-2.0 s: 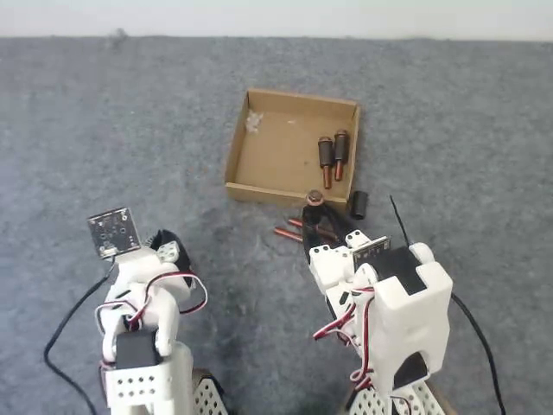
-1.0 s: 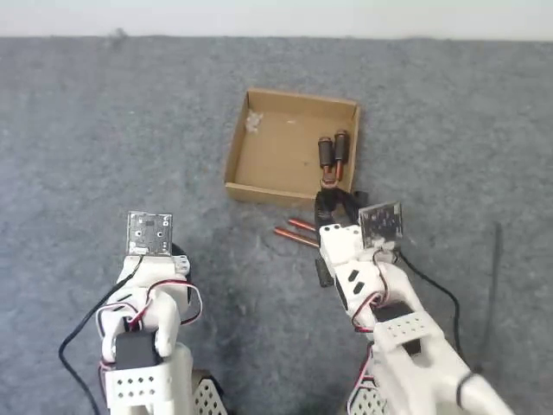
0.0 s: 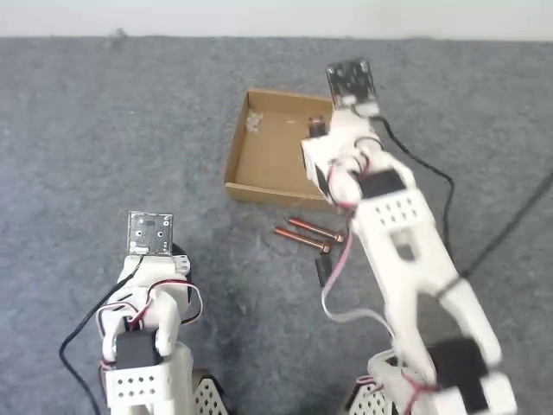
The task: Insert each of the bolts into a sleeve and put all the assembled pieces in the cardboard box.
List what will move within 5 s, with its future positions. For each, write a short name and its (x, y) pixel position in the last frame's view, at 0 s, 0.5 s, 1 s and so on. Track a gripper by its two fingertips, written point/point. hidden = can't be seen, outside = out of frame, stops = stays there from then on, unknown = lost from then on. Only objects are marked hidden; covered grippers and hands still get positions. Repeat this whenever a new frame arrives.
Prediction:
copper bolt: (320, 141) (311, 149) (312, 160) (313, 165) stops
black sleeve: (318, 136) hidden hidden hidden (311, 159) stops
right gripper: (311, 140)/(327, 137) (302, 147)/(318, 144) (301, 157)/(320, 153) (309, 173)/(330, 168) (324, 207)/(344, 201) (334, 245)/(354, 239) (335, 251)/(355, 246) (335, 251)/(355, 246) (329, 254)/(350, 249) (321, 260)/(344, 255) (315, 267)/(338, 262)

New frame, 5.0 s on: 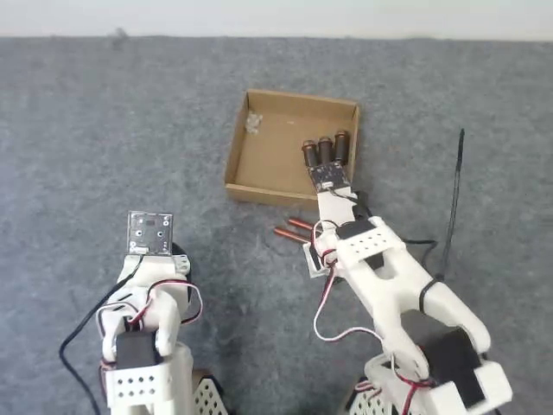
left gripper: (166, 246)/(171, 245) (166, 246)/(171, 245) (166, 246)/(171, 245) (166, 246)/(171, 245) (168, 243)/(173, 242) (173, 237)/(178, 237) (179, 225)/(185, 224) (187, 207)/(193, 206) (244, 196)/(250, 197) (298, 221)/(302, 233) (308, 231)/(306, 251)
right gripper: (315, 267)/(338, 262) (317, 268)/(336, 264) (322, 268)/(340, 264) (327, 269)/(343, 265) (344, 269)/(359, 265) (377, 268)/(393, 265) (399, 257)/(415, 256) (413, 240)/(430, 243) stops

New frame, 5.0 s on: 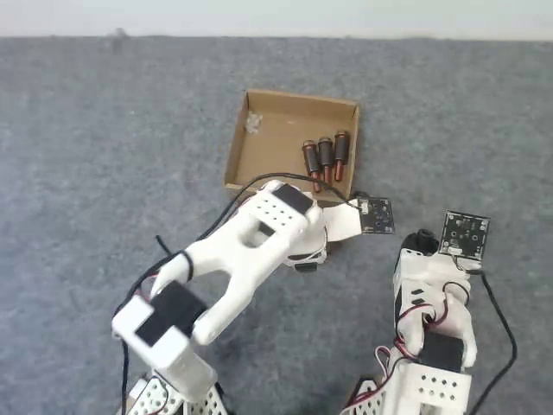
black sleeve: (424, 239) (424, 239) (424, 239) (424, 239) (418, 239) (387, 234) (362, 222) (353, 197) (351, 188) (343, 190) (312, 201)
left gripper: (308, 231)/(306, 251) (311, 233)/(308, 251) (307, 227)/(307, 241) (304, 221)/(306, 230) (292, 213)/(297, 218) (248, 195)/(255, 197) (202, 175)/(210, 175) (170, 156)/(179, 153) (169, 155)/(178, 152) (169, 150)/(179, 147) (170, 147)/(180, 144)
right gripper: (416, 237)/(433, 240) (416, 237)/(433, 240) (416, 237)/(433, 240) (416, 237)/(433, 240) (409, 236)/(427, 239) (378, 232)/(395, 232) (352, 219)/(371, 217) (342, 193)/(363, 190) (340, 184)/(360, 182) (334, 188)/(353, 184) (303, 199)/(321, 195)

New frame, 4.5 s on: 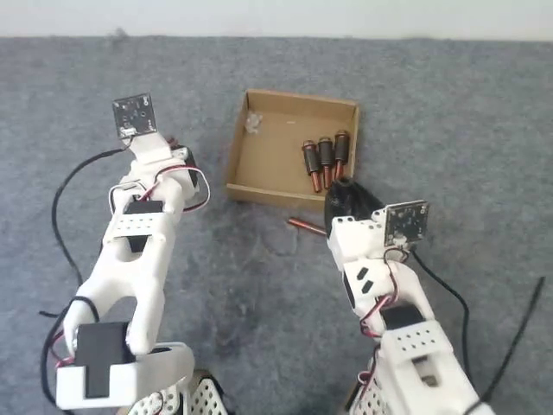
copper bolt: (177, 163) (178, 160) (179, 157) (186, 154) (193, 151) (201, 153) (216, 160) (231, 169) (250, 179) (257, 186) (256, 191)
black sleeve: (343, 190) (312, 201) (281, 211) (265, 234) (265, 247) (268, 236) (266, 232) stops
left gripper: (169, 150)/(179, 147) (170, 147)/(180, 144) (172, 144)/(181, 141) (178, 142)/(187, 140) (185, 141)/(195, 138) (193, 143)/(202, 140) (208, 149)/(218, 147) (224, 158)/(234, 157) (243, 169)/(253, 169) (251, 177)/(261, 177) (250, 182)/(260, 182)
right gripper: (334, 188)/(353, 184) (303, 199)/(321, 195) (272, 211)/(290, 206) (257, 236)/(274, 229) (257, 248)/(274, 240) (261, 237)/(277, 230) (258, 234)/(275, 226) stops

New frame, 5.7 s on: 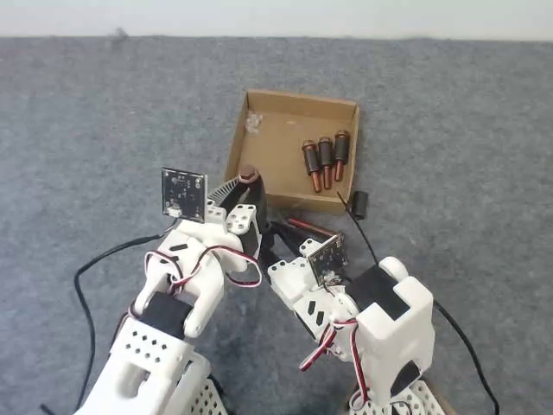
copper bolt: (251, 190) (263, 199) (261, 200) (261, 205) (266, 216) (270, 226) (273, 231) hidden (277, 229) (297, 219) (295, 207)
black sleeve: (264, 232) hidden hidden (269, 230) (270, 230) hidden (272, 232) hidden (276, 230) (296, 220) (295, 207)
left gripper: (244, 182)/(255, 181) (257, 192)/(267, 192) (255, 193)/(265, 193) (254, 199)/(265, 198) (260, 209)/(270, 210) (259, 214)/(278, 223) (250, 205)/(289, 228) (226, 191)/(269, 199) (187, 193)/(193, 193) (174, 220)/(179, 219) (175, 230)/(181, 229)
right gripper: (256, 234)/(273, 227) (257, 234)/(275, 227) (261, 232)/(278, 225) (260, 232)/(278, 225) (262, 232)/(279, 225) (263, 231)/(281, 225) (264, 231)/(282, 224) (264, 230)/(282, 223) (268, 228)/(287, 221) (288, 216)/(308, 213) (285, 206)/(305, 201)

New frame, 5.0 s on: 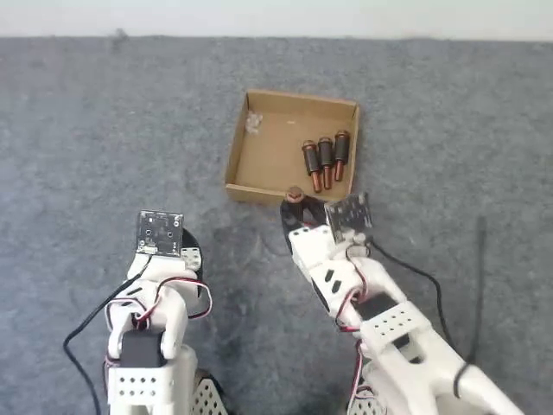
copper bolt: (295, 207) (290, 176) (294, 175) (298, 175) stops
black sleeve: (295, 207) (289, 175) (293, 173) (297, 171) stops
right gripper: (285, 206)/(305, 201) (280, 176)/(299, 170) (283, 170)/(303, 164) (287, 163)/(307, 157) (294, 161)/(315, 154) (318, 173)/(339, 168) (341, 185)/(362, 181) (360, 195)/(380, 193) (356, 198)/(377, 196) (353, 201)/(374, 200) (351, 204)/(370, 205)

